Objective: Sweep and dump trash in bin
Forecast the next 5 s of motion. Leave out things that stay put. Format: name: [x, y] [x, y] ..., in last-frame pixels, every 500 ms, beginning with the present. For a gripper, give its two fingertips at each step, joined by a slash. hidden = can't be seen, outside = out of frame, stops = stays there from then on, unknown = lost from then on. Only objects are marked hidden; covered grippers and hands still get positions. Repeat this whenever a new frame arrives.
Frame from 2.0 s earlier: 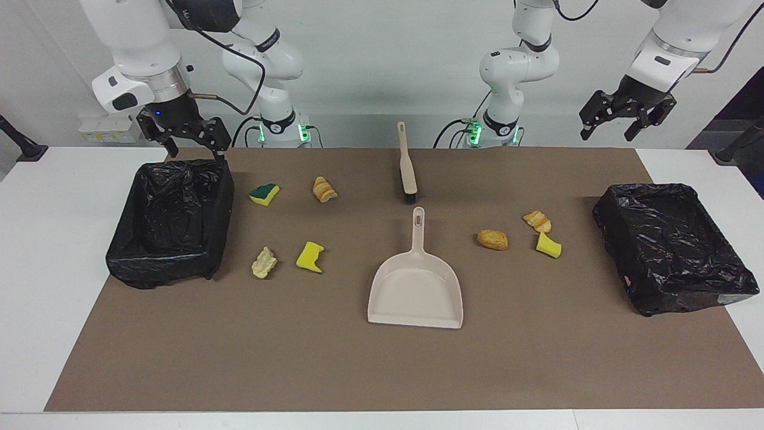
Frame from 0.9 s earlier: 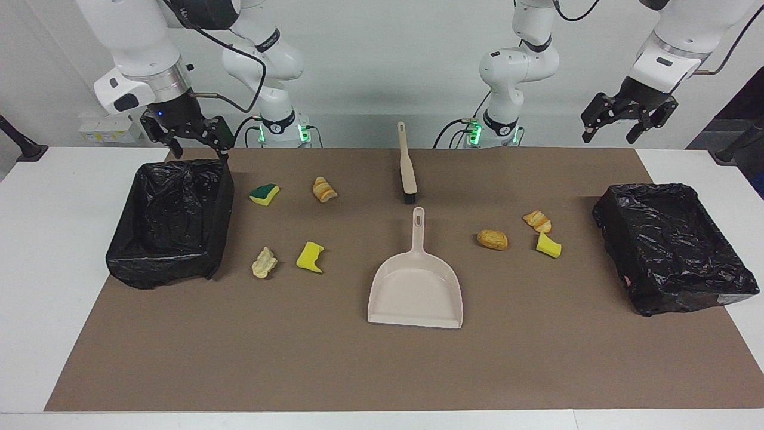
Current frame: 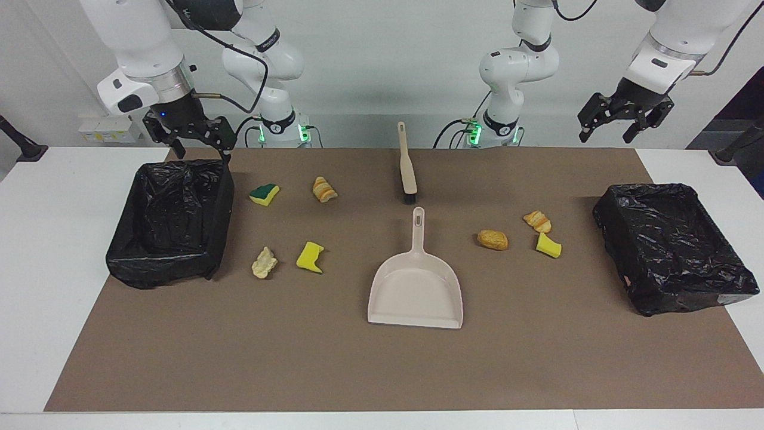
robot's left gripper: [585, 139]/[625, 139] [581, 137]/[621, 137] [581, 137]/[621, 137] [581, 135]/[621, 135] [568, 131]/[609, 132] [558, 126]/[598, 128] [556, 123]/[595, 124] [556, 123]/[595, 124] [556, 123]/[595, 124] [556, 123]/[595, 124] [543, 124]/[581, 126]
robot's right gripper: [184, 156]/[226, 161] [186, 156]/[228, 161] [189, 159]/[232, 163] [190, 159]/[233, 163] [200, 160]/[243, 162] [277, 184]/[319, 186] [352, 212]/[391, 210] [395, 227]/[431, 224] [408, 231]/[437, 228] [409, 234]/[423, 233] [405, 234]/[417, 233]

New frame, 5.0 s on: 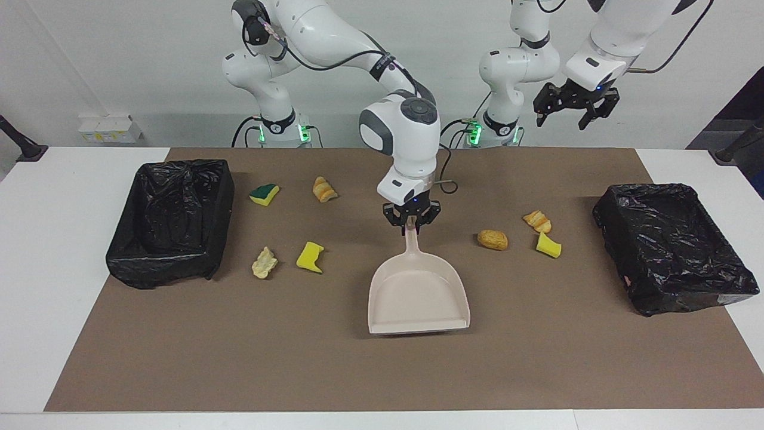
beige dustpan: [417, 289] [399, 277] [406, 260] [395, 241] [393, 232] [393, 232] [393, 232] [394, 232] [397, 232] [404, 237] [406, 238]
beige hand brush: hidden [407, 167] [407, 167] [407, 167] [407, 167] [407, 167] [406, 167] [439, 159] [496, 172] [561, 204] [575, 218]
robot's left gripper: [541, 124]/[580, 126] [490, 121]/[526, 124] [419, 126]/[451, 126] [389, 137]/[416, 136] [387, 142]/[414, 142] [391, 144]/[407, 143] [398, 141]/[406, 140] [427, 117]/[435, 116] [483, 130]/[492, 129] [543, 167]/[552, 166] [560, 186]/[569, 185]
robot's right gripper: [404, 234]/[416, 233] [361, 229]/[372, 224] [351, 235]/[357, 226] [341, 237]/[341, 227] [343, 230]/[342, 221] [343, 230]/[342, 220] [342, 230]/[342, 220] [342, 230]/[342, 220] [346, 230]/[346, 220] [354, 239]/[354, 229] [356, 239]/[356, 229]

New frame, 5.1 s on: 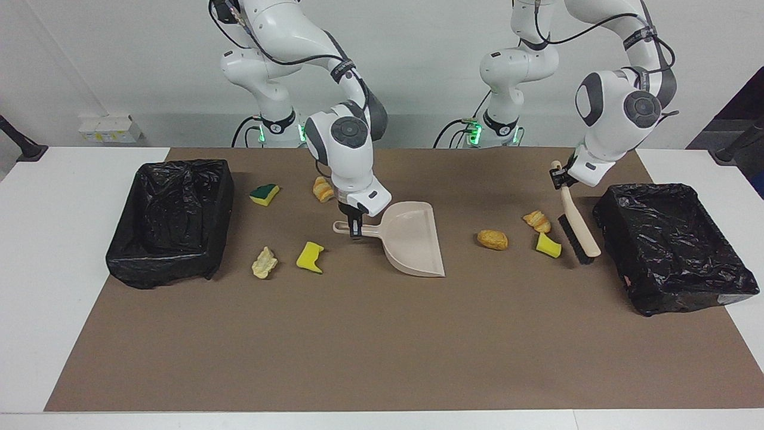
beige hand brush: [575, 220] [526, 219] [477, 217] [458, 212] [470, 196] [475, 186] [461, 196] [446, 212] [450, 211] [467, 200] [460, 200]
brown bread roll: [492, 239] [467, 238] [443, 238] [424, 244] [418, 247] stops
striped croissant: [537, 221] [502, 215] [467, 208] [463, 208] [463, 208] [463, 208] [454, 213] [444, 220] [447, 224] [452, 226] [444, 225]
yellow sponge piece: [548, 246] [505, 240] [462, 233] [435, 231] [425, 233] [425, 234] [426, 234] [426, 235] [426, 235] [427, 235] [418, 236]
robot's left gripper: [557, 187]/[566, 186] [533, 192]/[541, 190] [469, 183]/[477, 183] [436, 177]/[444, 178] [453, 164]/[460, 161] [457, 153]/[463, 149] [437, 169]/[444, 166] [423, 184]/[430, 182] [434, 172]/[443, 171] [458, 161]/[466, 160] [448, 171]/[455, 169]

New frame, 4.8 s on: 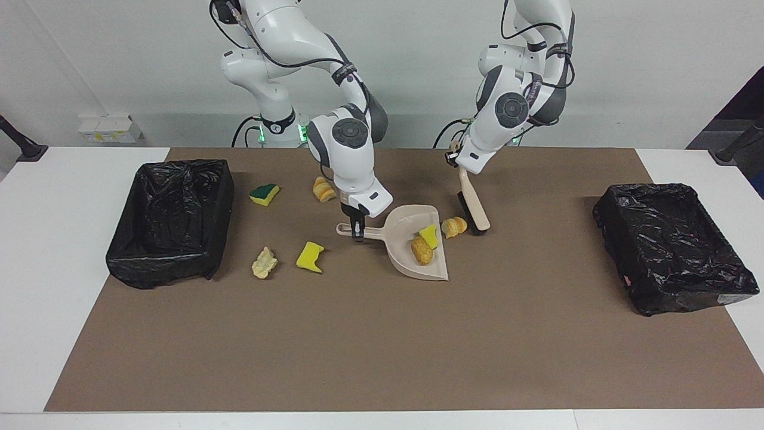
beige dustpan: [409, 241] [412, 240] [411, 241] [402, 242] [372, 234] [298, 221] [213, 206] [158, 197] [143, 201] stops
beige hand brush: [470, 197] [445, 204] [435, 200] [455, 186] [483, 171] [497, 166] [480, 169] [435, 176] [414, 180] [411, 179] [407, 178]
brown bread roll: [421, 250] [412, 252] [411, 253] [402, 254] [371, 248] [294, 236] [206, 219] [147, 208] [133, 213] [167, 228] [178, 236]
striped croissant: [454, 226] [429, 223] [414, 224] [408, 224] [380, 216] [309, 202] [228, 188] [174, 181] [160, 185] [170, 193] [181, 198]
yellow sponge piece: [429, 235] [403, 236] [403, 236] [395, 236] [365, 228] [290, 216] [206, 201] [149, 190] [135, 194] [160, 207] [165, 210]
robot's left gripper: [454, 166]/[462, 165] [430, 173]/[438, 172] [418, 169]/[426, 168] [446, 149]/[455, 148] [476, 130]/[485, 130] [483, 125]/[492, 125] [482, 129]/[491, 129] [423, 141]/[432, 141] [403, 150]/[411, 150] [404, 151]/[412, 151] [397, 150]/[424, 151]
robot's right gripper: [359, 241]/[359, 232] [361, 241]/[361, 232] [362, 241]/[362, 232] [358, 243]/[358, 233] [328, 237]/[329, 227] [243, 220]/[245, 210] [143, 206]/[148, 196] [84, 186]/[90, 178] [67, 185]/[73, 176] [77, 192]/[82, 182] [79, 181]/[84, 171]

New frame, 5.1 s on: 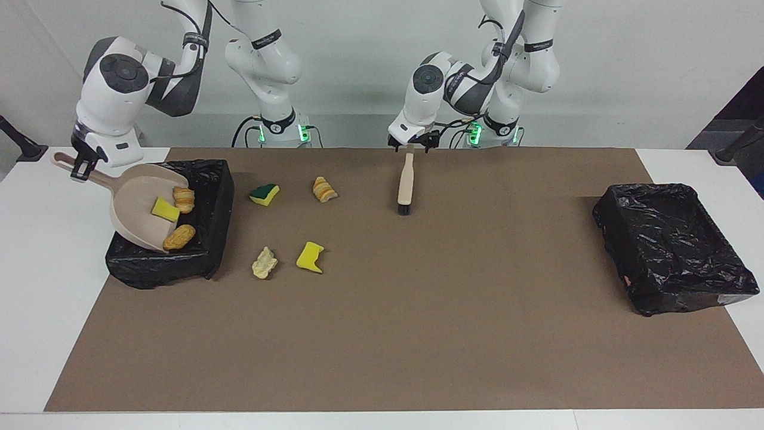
beige dustpan: [142, 204] [130, 187] [121, 178] [141, 192] [208, 231] [280, 269] [350, 295] [410, 296] [423, 302] stops
robot's left gripper: [396, 150]/[424, 151] [415, 168]/[445, 167] [475, 175]/[508, 175] [534, 173]/[569, 174] [570, 164]/[609, 164] [580, 143]/[621, 144] stops
robot's right gripper: [78, 180]/[83, 169] [61, 157]/[66, 146] [58, 147]/[63, 136] [67, 152]/[75, 143] [142, 181]/[154, 174] [245, 208]/[260, 205] [342, 228]/[355, 228] [400, 236]/[412, 236] [415, 247]/[427, 247] [410, 244]/[436, 245] [405, 221]/[441, 224]

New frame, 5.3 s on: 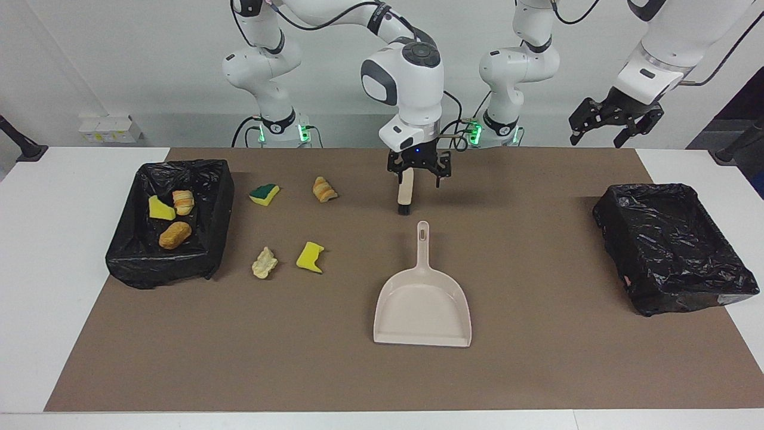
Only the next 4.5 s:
beige hand brush: [406, 178] [406, 178] [406, 178] [406, 178] [404, 178] [389, 177] [365, 178] [305, 185] [275, 173] [267, 162]
robot's left gripper: [575, 142]/[616, 144] [575, 142]/[616, 144] [575, 142]/[616, 144] [575, 142]/[616, 144] [575, 142]/[616, 144] [575, 145]/[616, 147] [518, 186]/[559, 190] [433, 227]/[470, 232] [403, 231]/[436, 235] [407, 244]/[440, 248]
robot's right gripper: [403, 185]/[437, 188] [396, 144]/[425, 148] [397, 144]/[423, 149] [399, 147]/[421, 151] [405, 149]/[415, 151] [410, 150]/[418, 152] [380, 145]/[388, 147] [321, 148]/[329, 150] [292, 136]/[300, 140] [289, 133]/[296, 138]

